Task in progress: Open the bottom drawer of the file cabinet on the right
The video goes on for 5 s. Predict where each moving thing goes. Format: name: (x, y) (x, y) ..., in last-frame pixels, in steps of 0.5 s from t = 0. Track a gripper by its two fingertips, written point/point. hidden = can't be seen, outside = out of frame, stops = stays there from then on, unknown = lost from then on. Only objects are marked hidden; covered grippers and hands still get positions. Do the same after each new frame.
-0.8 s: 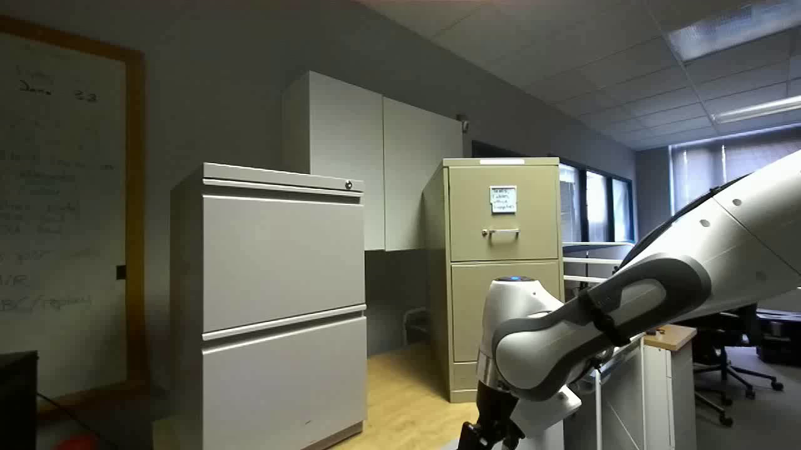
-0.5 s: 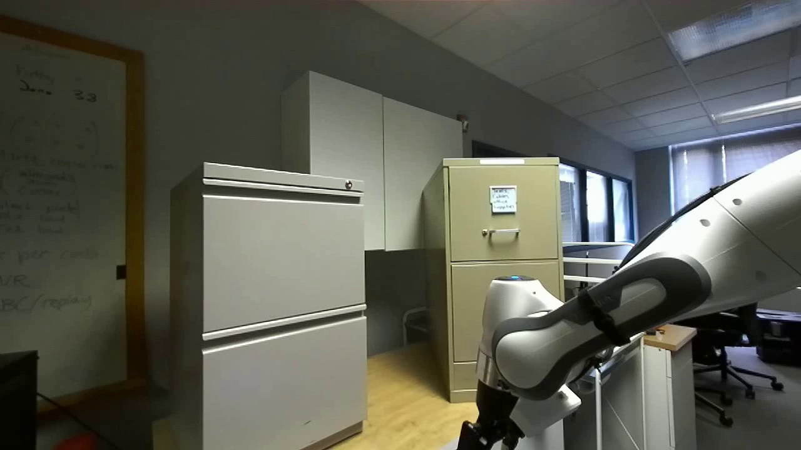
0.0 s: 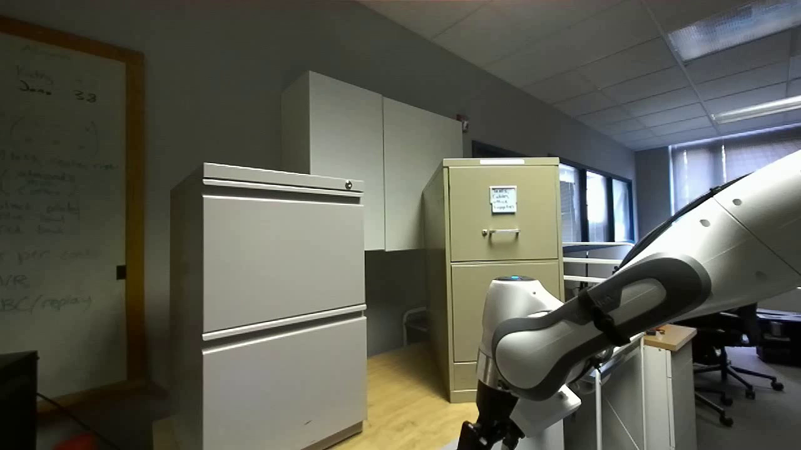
gripper: outside outside (492, 400)/(460, 402) (498, 359)/(471, 352) (507, 352)/(484, 337) (524, 349)/(505, 329) (529, 342)/(514, 321) (522, 348)/(507, 328) (512, 339)/(506, 332) (507, 336)/(506, 335) (508, 340)/(507, 339)

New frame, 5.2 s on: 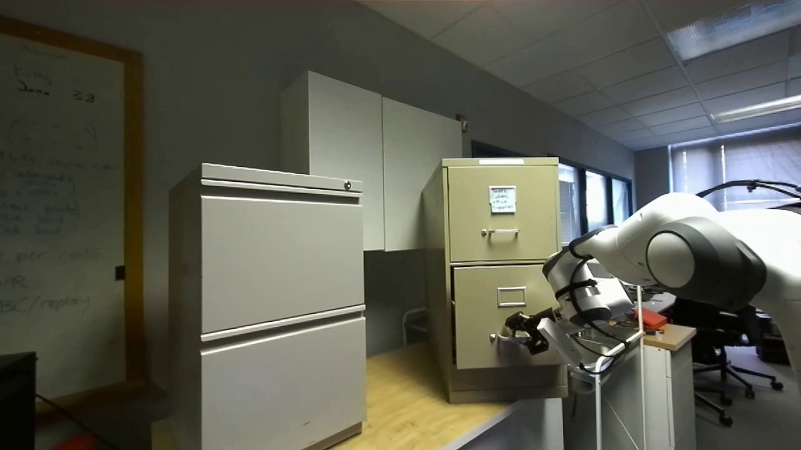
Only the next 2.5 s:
olive file cabinet drawer with empty label holder: (512, 316) (517, 322) (526, 329) (535, 337) (542, 343) (546, 346)
gripper: (510, 343)/(509, 342) (515, 353)/(514, 352) (526, 366)/(525, 365) (538, 378)/(537, 377) (548, 387)/(546, 386) (557, 397)/(541, 387)

